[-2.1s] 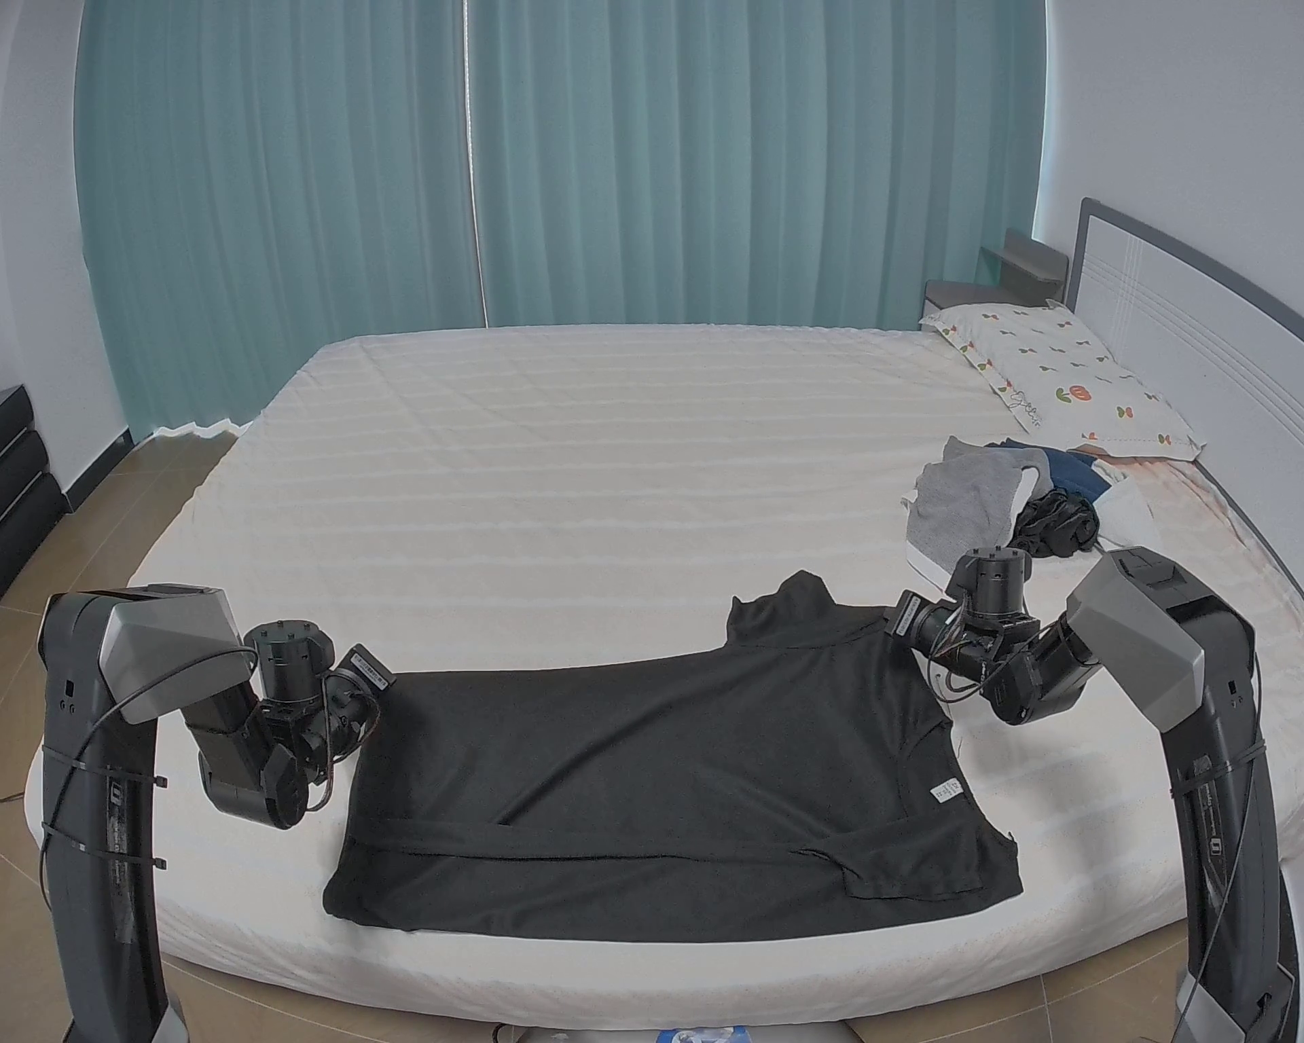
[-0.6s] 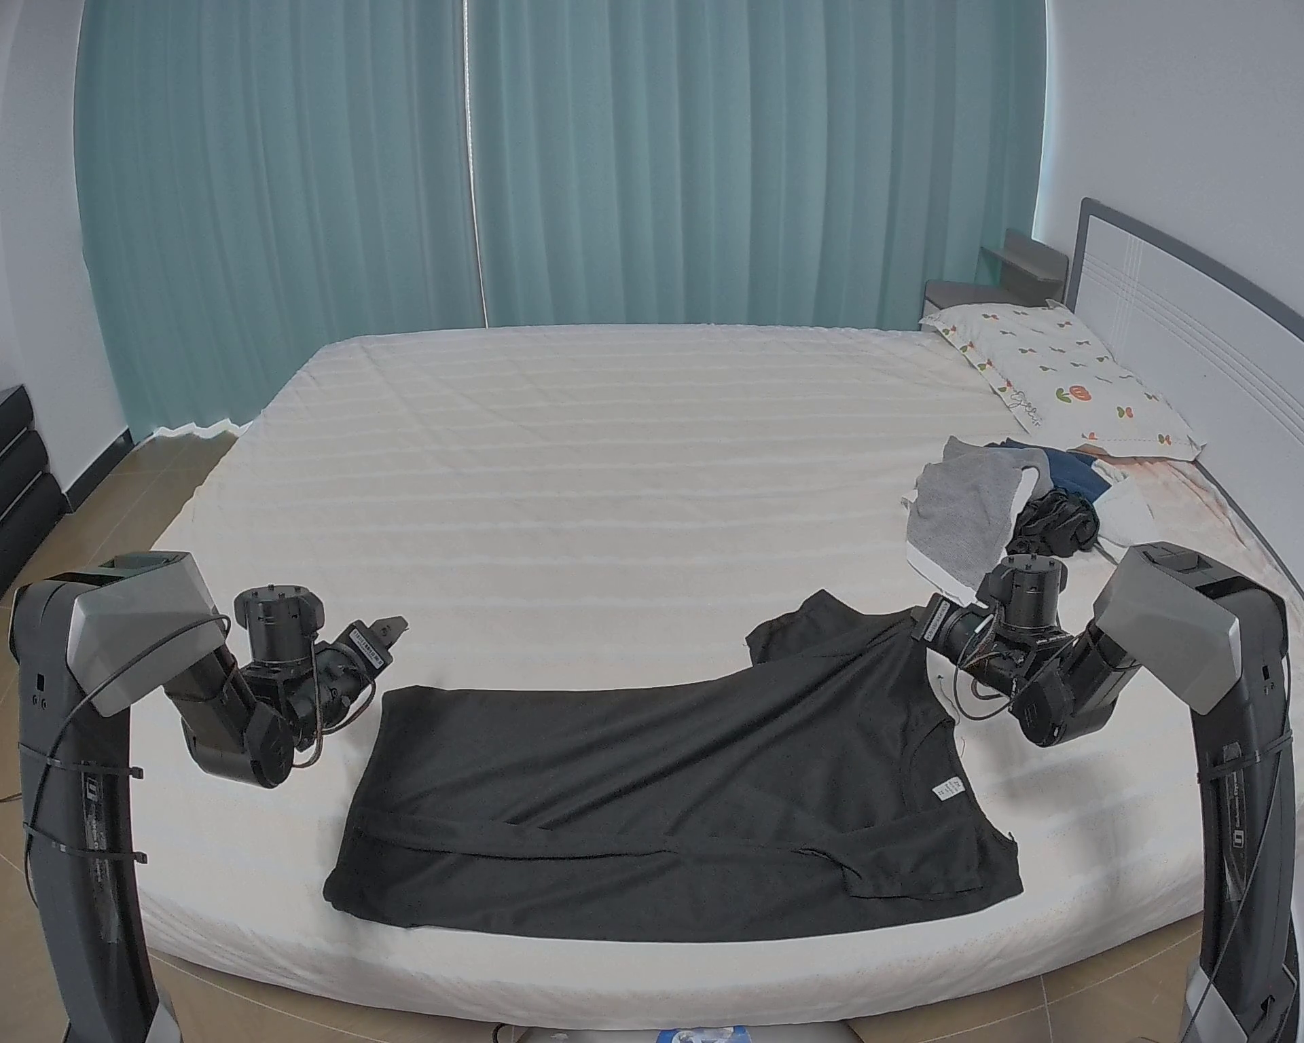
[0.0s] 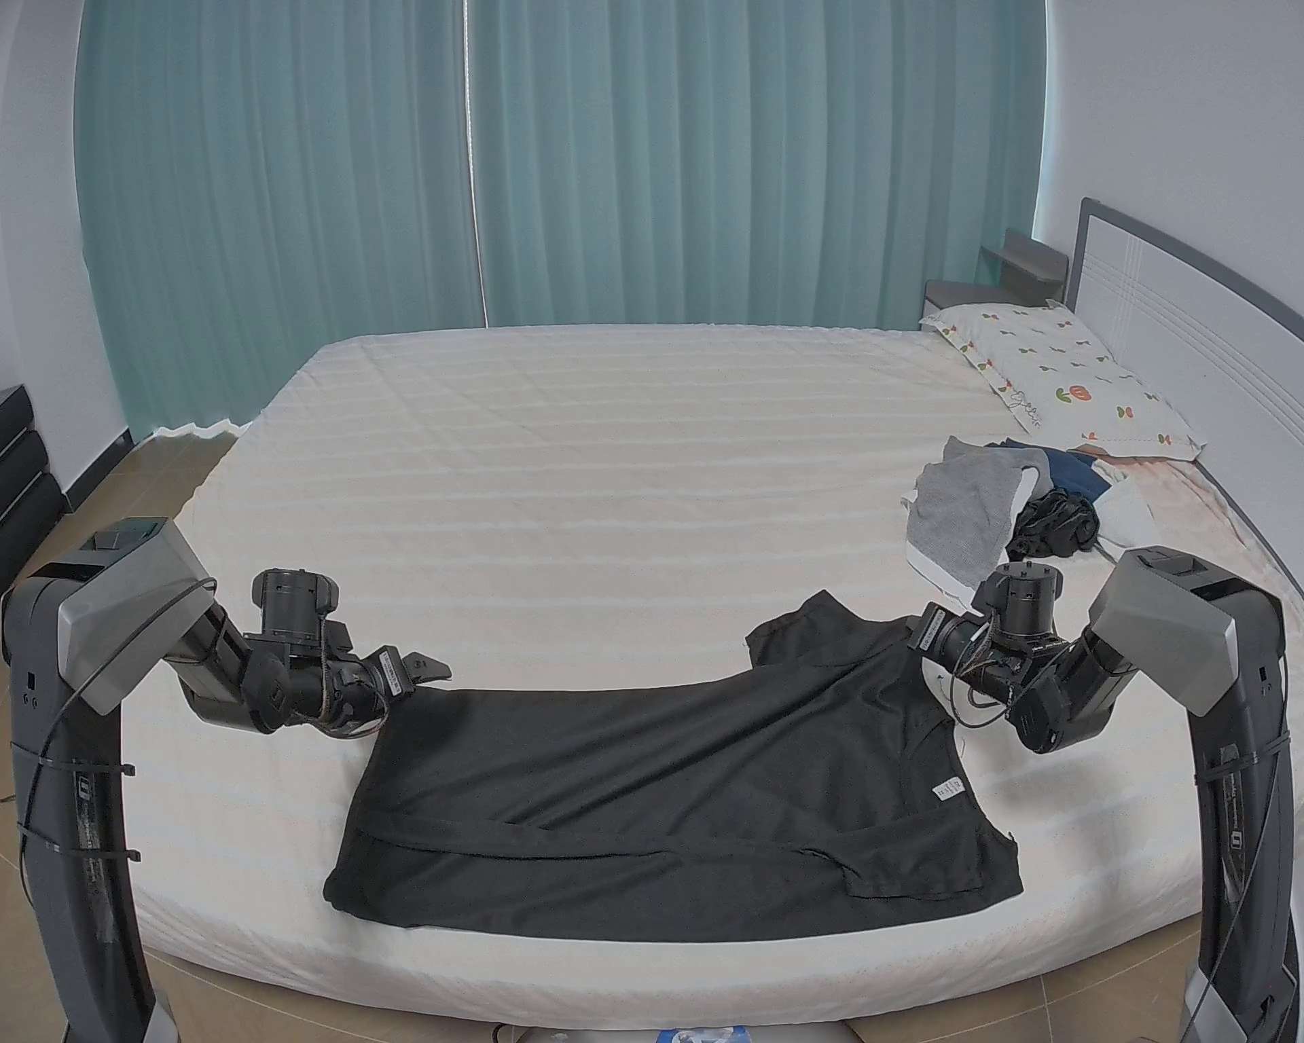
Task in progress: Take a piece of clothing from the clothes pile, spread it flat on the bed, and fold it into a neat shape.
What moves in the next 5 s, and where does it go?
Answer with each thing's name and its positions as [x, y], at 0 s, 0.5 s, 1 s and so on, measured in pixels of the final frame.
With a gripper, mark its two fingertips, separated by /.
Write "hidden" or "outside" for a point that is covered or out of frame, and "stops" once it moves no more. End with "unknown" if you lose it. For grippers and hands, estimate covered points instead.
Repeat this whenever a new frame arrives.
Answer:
black shirt: [689, 790] [689, 790] [689, 790] [685, 787] [675, 777] [669, 773] [668, 776] [667, 788] [673, 814] [677, 826] [678, 828]
robot's left gripper: [386, 708]/[447, 672] [370, 699]/[434, 664] [377, 704]/[440, 670] [401, 684]/[404, 682] [380, 650]/[383, 647] [361, 642]/[364, 639] [364, 643]/[366, 640] [360, 651]/[362, 648] [358, 696]/[362, 693] [362, 762]/[366, 761] [367, 772]/[371, 770]
robot's right gripper: [914, 615]/[917, 616] [916, 609]/[919, 611] [913, 606]/[916, 608] [914, 607]/[917, 609] [920, 592]/[923, 594] [915, 586]/[918, 588] [918, 598]/[921, 600] [936, 615]/[938, 617] [941, 695]/[943, 696] [951, 775]/[954, 776] [958, 781]/[961, 782]

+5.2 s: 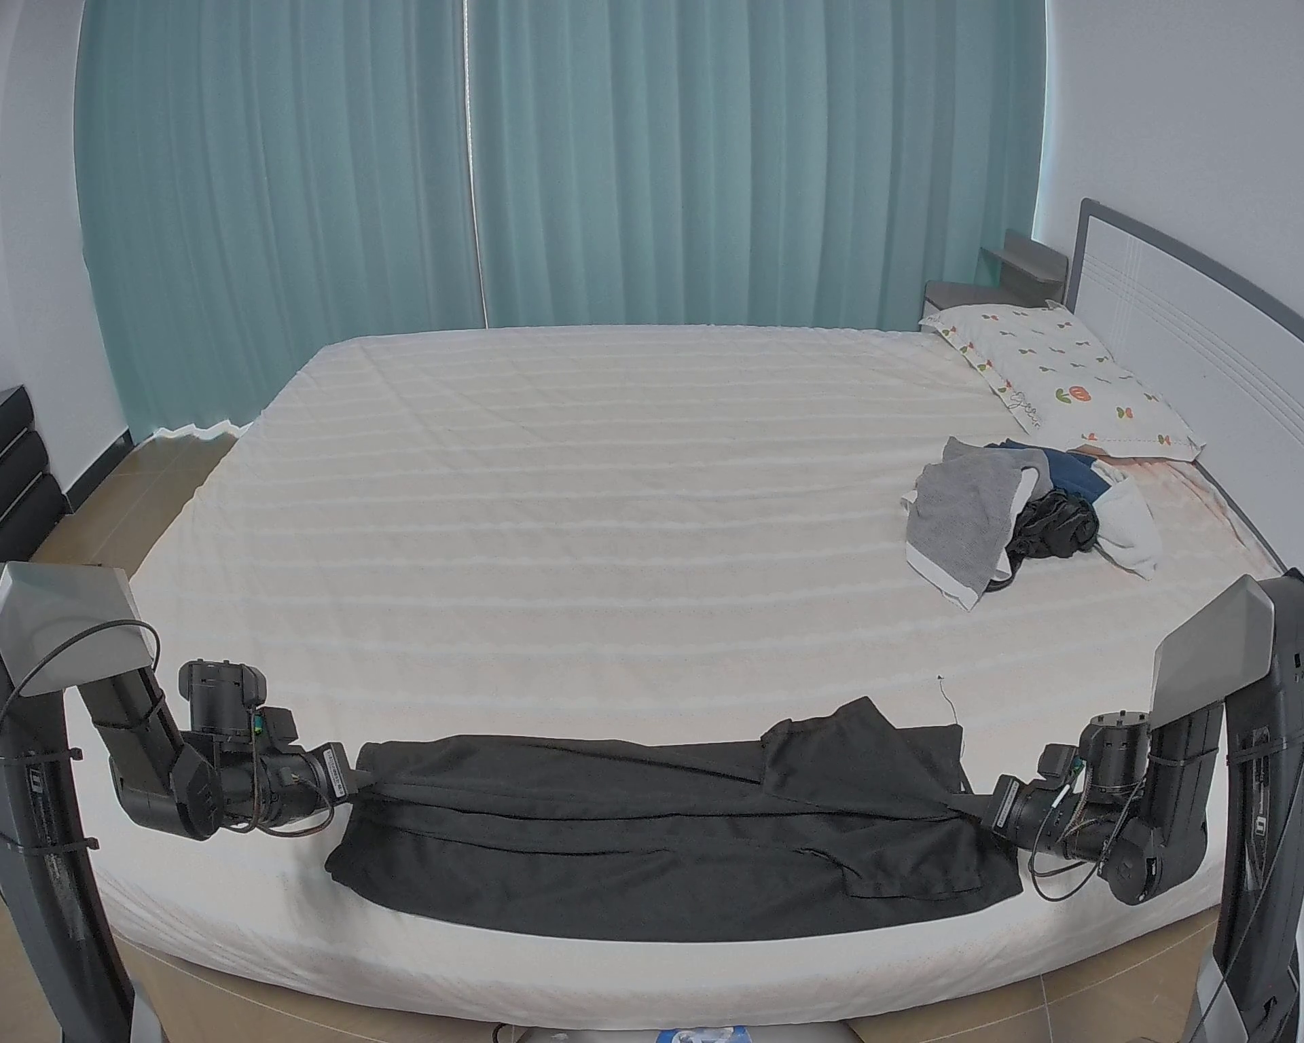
robot's left gripper: [366, 779]/[370, 777] [326, 785]/[387, 757] [333, 712]/[384, 662] [368, 741]/[425, 693] [368, 748]/[415, 712] [369, 722]/[372, 718] [352, 713]/[355, 710] stops
robot's right gripper: [956, 794]/[959, 795] [940, 772]/[984, 802] [958, 732]/[993, 776] [953, 737]/[986, 783] [952, 738]/[985, 785] [954, 722]/[987, 768] [958, 704]/[992, 750] [941, 694]/[976, 743] [928, 693]/[964, 742] [921, 708]/[954, 743] [953, 703]/[956, 706]

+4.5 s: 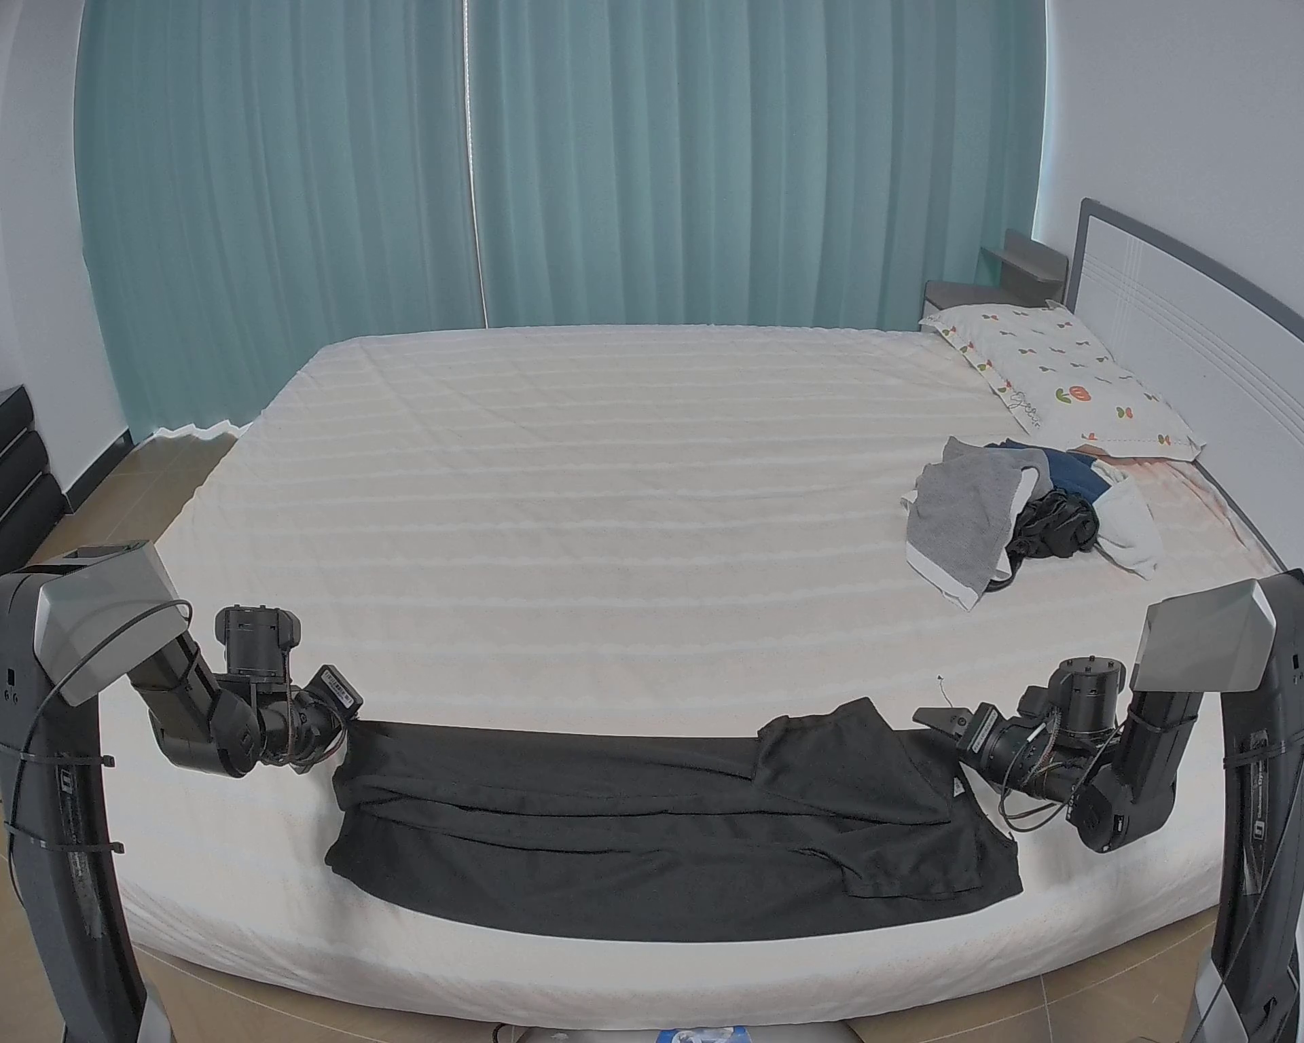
black shirt: [672, 825] [673, 825] [674, 825] [674, 825] [674, 825] [674, 783] [674, 764] stops
robot's left gripper: [350, 714]/[353, 711] [351, 718]/[354, 715] [354, 721]/[357, 718] [333, 744]/[382, 686] [325, 712]/[376, 651] [334, 782]/[389, 724] [338, 801]/[393, 747] [344, 804]/[396, 763] [343, 803]/[347, 801] [339, 809]/[343, 807] [338, 824]/[342, 822]
robot's right gripper: [921, 708]/[954, 743] [953, 703]/[956, 706] [958, 701]/[960, 703] [943, 674]/[979, 719] [966, 672]/[996, 724] [961, 699]/[991, 757] [953, 725]/[983, 784] [952, 729]/[982, 787] [952, 743]/[986, 798] [941, 772]/[985, 820] [946, 769]/[989, 818]

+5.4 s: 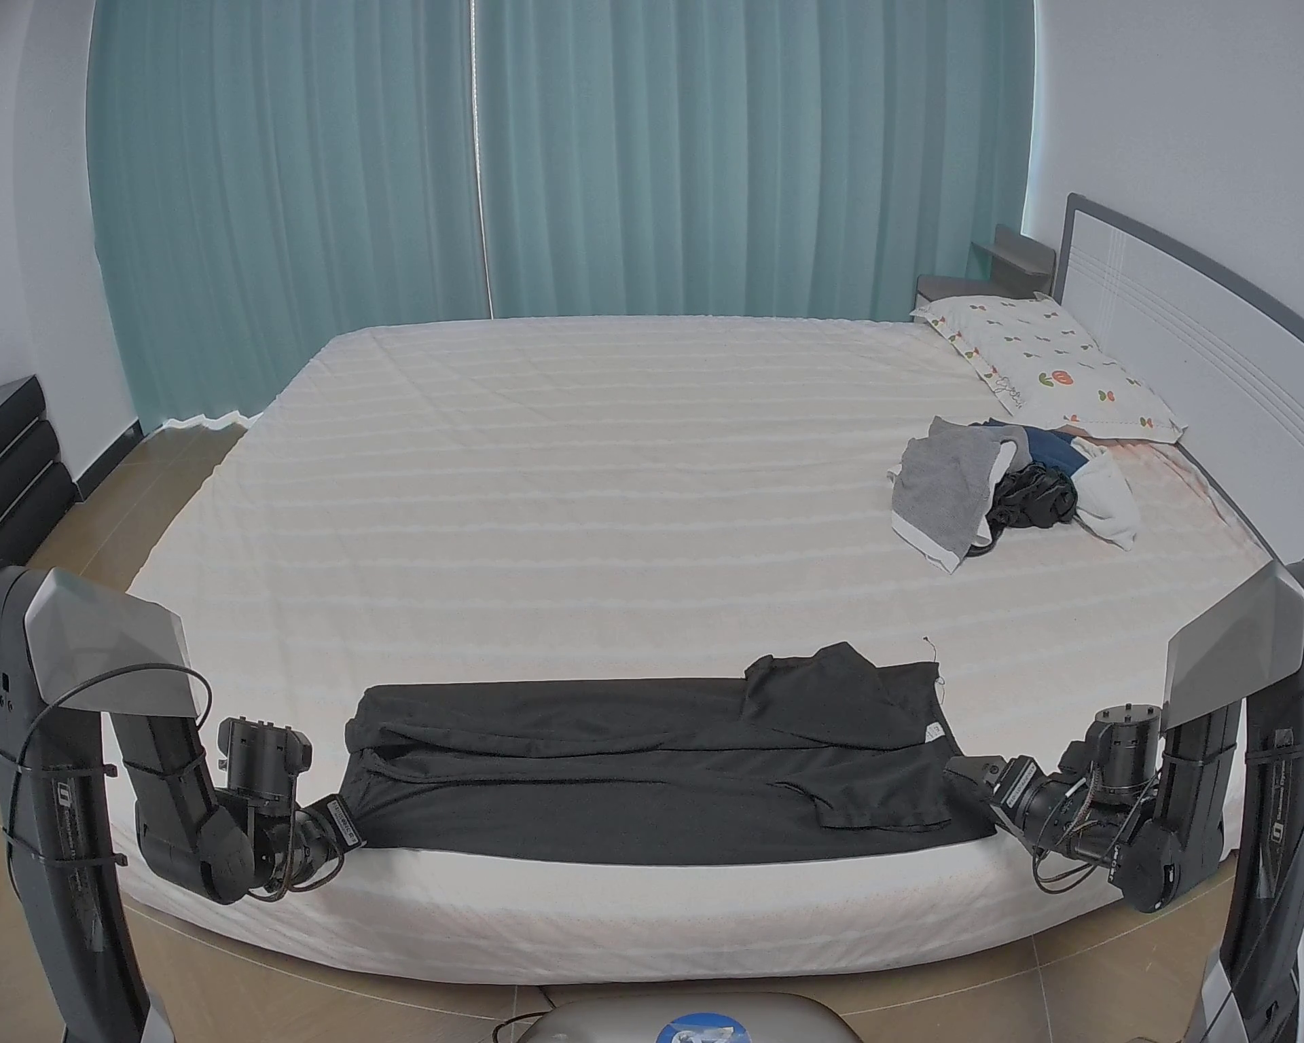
robot's left gripper: [333, 833]/[337, 830] [292, 831]/[354, 798] [308, 786]/[373, 742] [344, 780]/[413, 741] [364, 749]/[368, 746] [364, 744]/[368, 741] [309, 758]/[367, 706] [292, 729]/[341, 667] [341, 741]/[393, 682] [352, 720]/[355, 717] [353, 738]/[356, 735]
robot's right gripper: [954, 759]/[995, 809] [954, 755]/[995, 805] [954, 754]/[995, 804] [952, 752]/[993, 802] [952, 753]/[993, 803] [952, 753]/[992, 803] [952, 751]/[993, 802] [952, 751]/[993, 802] [952, 751]/[992, 802] [948, 711]/[987, 763] [911, 682]/[956, 736]

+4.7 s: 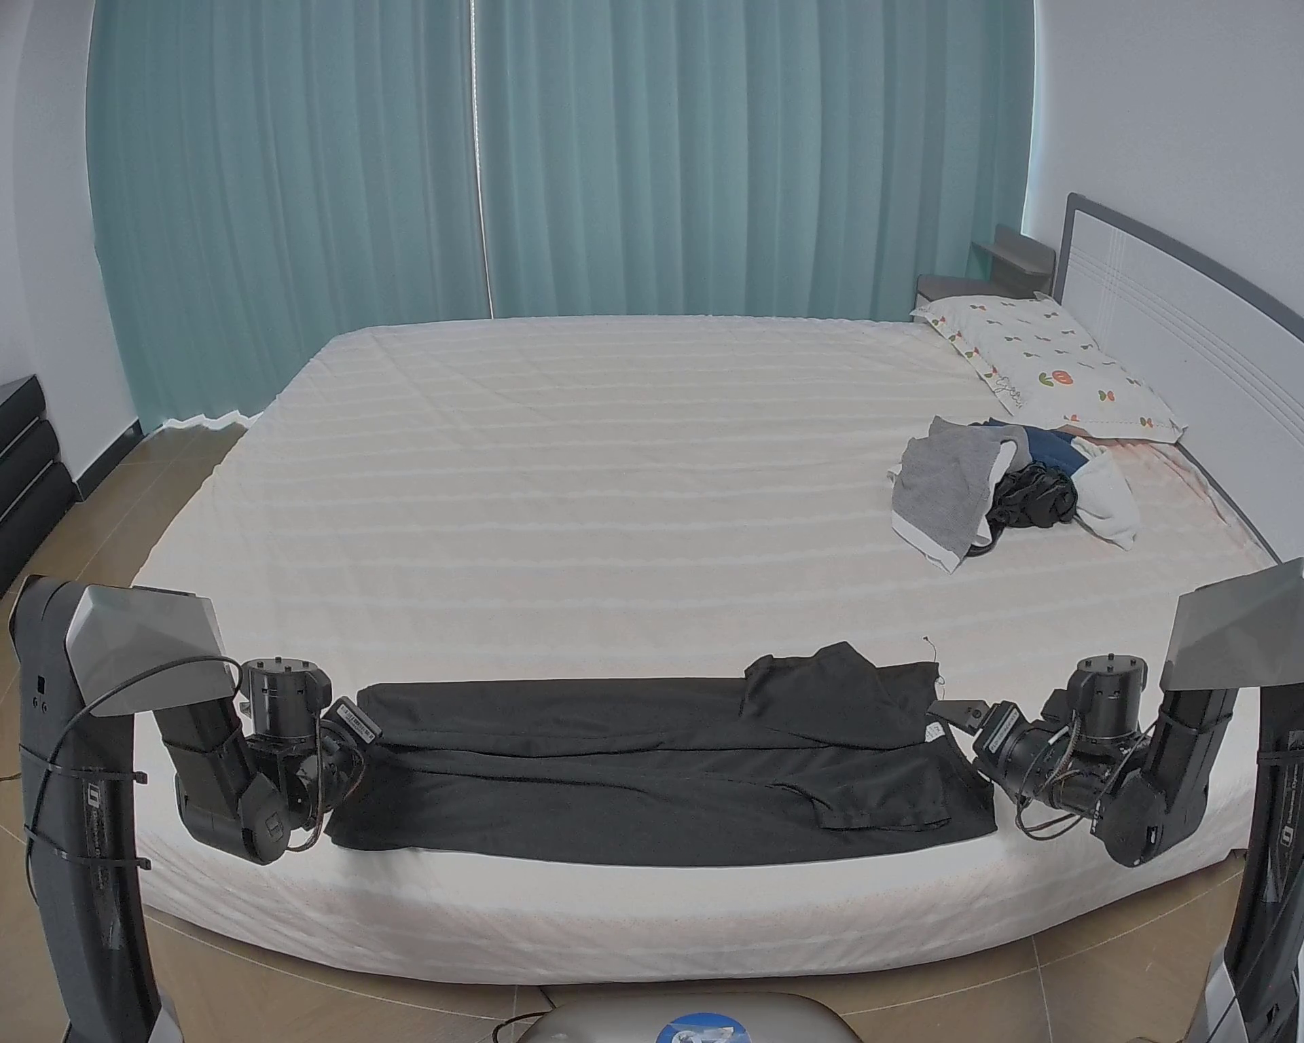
robot's left gripper: [352, 730]/[355, 727] [353, 741]/[356, 738] [354, 744]/[357, 741] [355, 742]/[357, 739] [354, 737]/[356, 734] [349, 744]/[358, 735] [311, 755]/[356, 695] stops
robot's right gripper: [937, 702]/[978, 755] [896, 670]/[941, 723] [885, 682]/[933, 734] [892, 703]/[901, 712] [926, 721]/[929, 724] [921, 730]/[930, 737] [905, 658]/[958, 705] [864, 655]/[918, 694] [862, 683]/[893, 702] [903, 701]/[905, 703] [917, 720]/[920, 721]

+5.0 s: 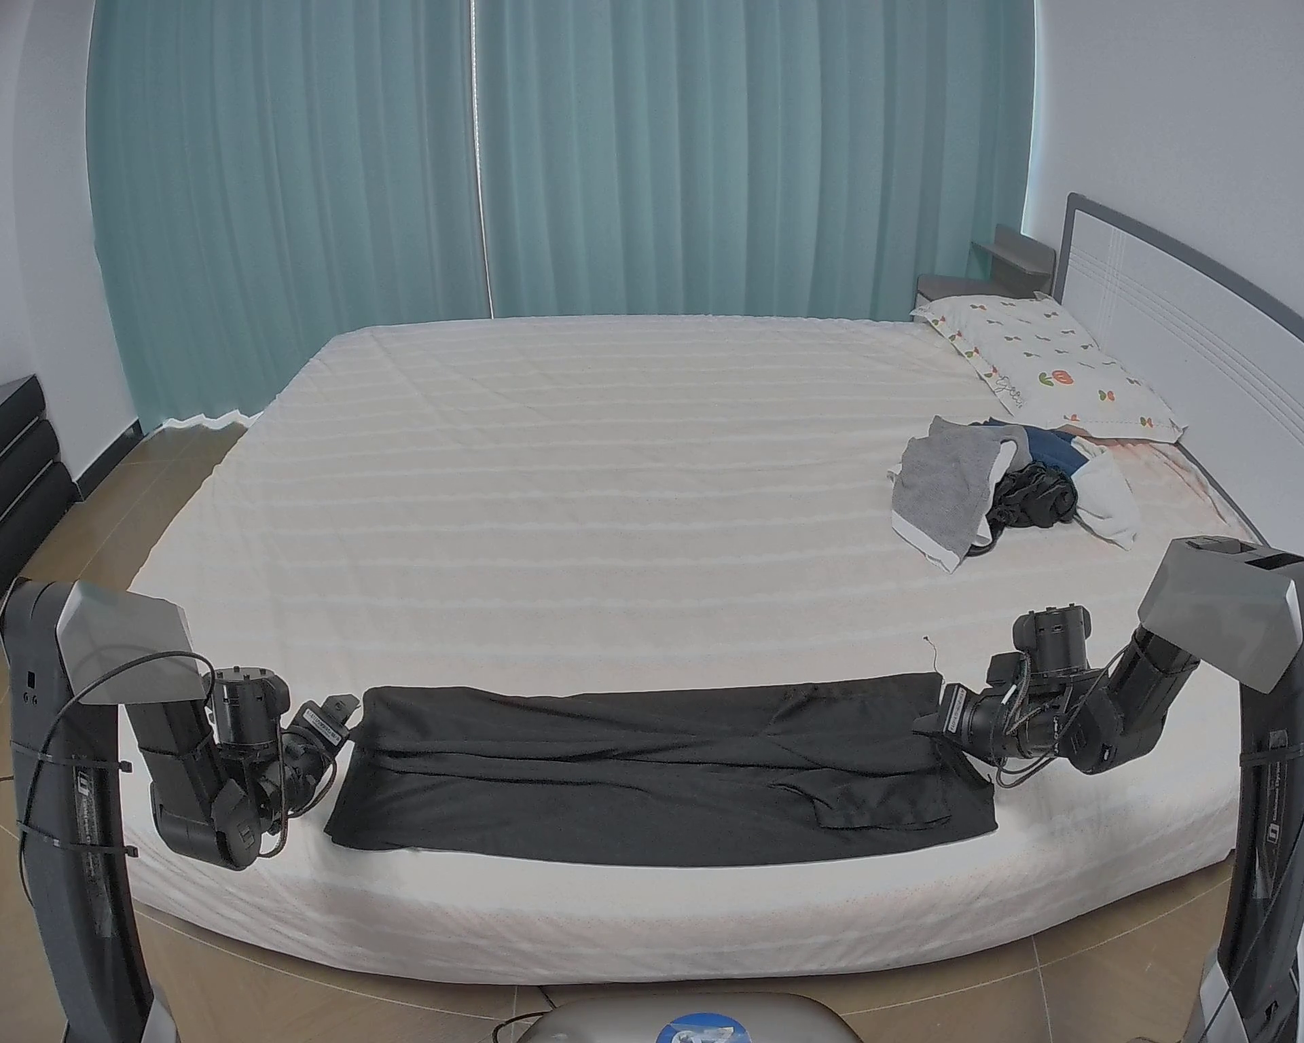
black shirt: [664, 774] [664, 774] [664, 774] [664, 774] [664, 774] [664, 774] [664, 774] [663, 764] [662, 747] [660, 729] [639, 730]
robot's left gripper: [311, 762]/[353, 701] [309, 755]/[351, 694] [309, 736]/[373, 697] [340, 731]/[413, 717] [352, 744]/[425, 736] [357, 737]/[429, 728] [389, 738]/[394, 738] [386, 729]/[391, 728] [387, 715]/[392, 713] [417, 682]/[422, 679] [444, 673]/[449, 670]
robot's right gripper: [917, 720]/[920, 721] [899, 690]/[949, 734] [935, 665]/[971, 730] [947, 694]/[979, 753] [944, 711]/[977, 769] stops

